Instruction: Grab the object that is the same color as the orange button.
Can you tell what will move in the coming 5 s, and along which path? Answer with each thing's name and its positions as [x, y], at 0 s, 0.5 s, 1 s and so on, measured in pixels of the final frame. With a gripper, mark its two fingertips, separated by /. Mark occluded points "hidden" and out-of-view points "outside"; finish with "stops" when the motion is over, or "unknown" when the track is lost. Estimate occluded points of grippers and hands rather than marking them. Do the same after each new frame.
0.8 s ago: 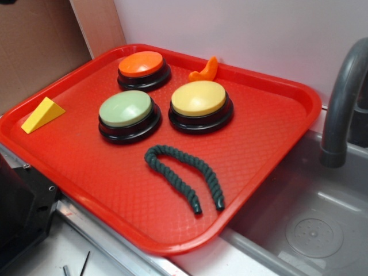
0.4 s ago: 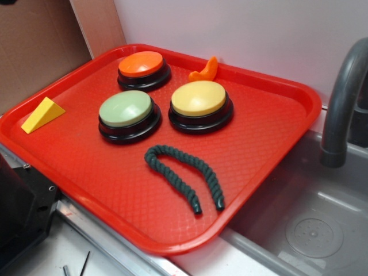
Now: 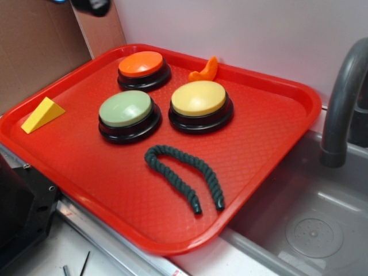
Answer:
curved orange toy: [206, 71] [206, 71] [206, 71] [206, 71] [206, 71] [206, 71] [206, 71] [204, 71] [197, 67] [170, 34] [125, 10]
robot's right gripper: [67, 3]/[100, 11] [88, 3]/[121, 11] [133, 24]/[168, 30] [165, 30]/[201, 32] [175, 49]/[210, 53] [182, 70]/[215, 76] [191, 76]/[223, 84] [199, 80]/[220, 86] [196, 79]/[212, 83] [173, 40]/[190, 42] [122, 20]/[140, 21]

